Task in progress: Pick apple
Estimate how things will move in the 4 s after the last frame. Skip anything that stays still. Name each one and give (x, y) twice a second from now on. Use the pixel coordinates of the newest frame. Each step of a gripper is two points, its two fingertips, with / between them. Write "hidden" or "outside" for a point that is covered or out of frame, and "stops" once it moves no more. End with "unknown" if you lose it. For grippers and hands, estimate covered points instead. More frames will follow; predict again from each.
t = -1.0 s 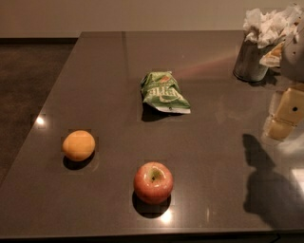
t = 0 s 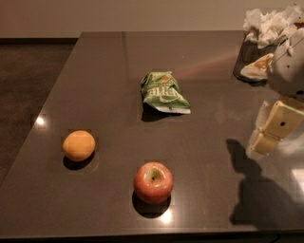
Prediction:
red apple: (153, 183) (153, 183) (153, 183) (153, 183) (153, 183) (153, 183) (153, 183) (158, 174) (171, 159)
robot gripper: (242, 72)/(252, 155) (209, 92)/(223, 180) (184, 110)/(199, 202) (166, 126)/(182, 220) (156, 134)/(175, 228) (149, 143)/(167, 226) (144, 158)/(156, 213) (150, 152)/(159, 202) (162, 138)/(170, 187)

